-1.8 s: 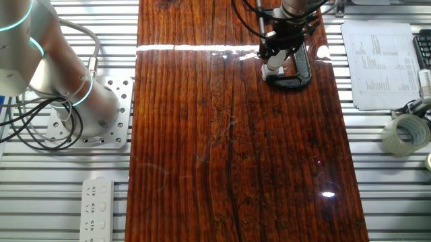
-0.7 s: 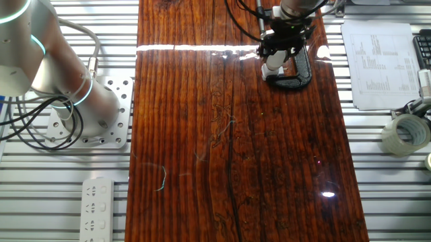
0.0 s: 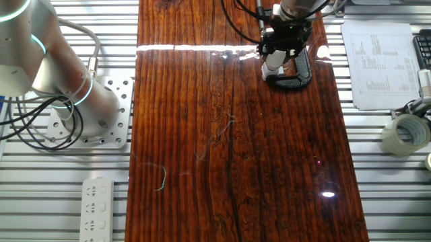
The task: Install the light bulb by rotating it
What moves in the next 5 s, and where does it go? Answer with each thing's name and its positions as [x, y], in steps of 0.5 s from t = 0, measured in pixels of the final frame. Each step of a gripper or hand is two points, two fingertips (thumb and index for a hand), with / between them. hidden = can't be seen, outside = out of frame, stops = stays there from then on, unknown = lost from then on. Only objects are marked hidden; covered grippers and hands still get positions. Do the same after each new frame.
gripper: [267, 60]/[282, 62] [267, 59]/[282, 63] [267, 58]/[282, 63] [267, 58]/[282, 63] [267, 58]/[282, 63] [268, 57]/[282, 64] [268, 57]/[282, 64] [267, 57]/[283, 65] [265, 54]/[286, 64] [265, 45]/[290, 58] [267, 39]/[287, 53]

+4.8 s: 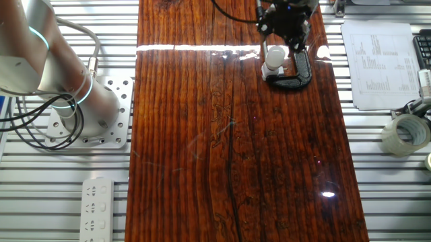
human hand: outside outside [417, 37]/[414, 44] [367, 45]/[358, 53] [284, 59]/[265, 67] [283, 60]/[265, 66] [286, 61]/[269, 68] [316, 49]/[303, 62] [374, 3]/[370, 11] outside outside
gripper: [264, 41]/[289, 55] [268, 39]/[284, 53] [273, 42]/[276, 46] [273, 42]/[273, 43] [273, 42]/[273, 43] [273, 42]/[273, 43] [273, 42]/[273, 43] [268, 45]/[268, 45] stops

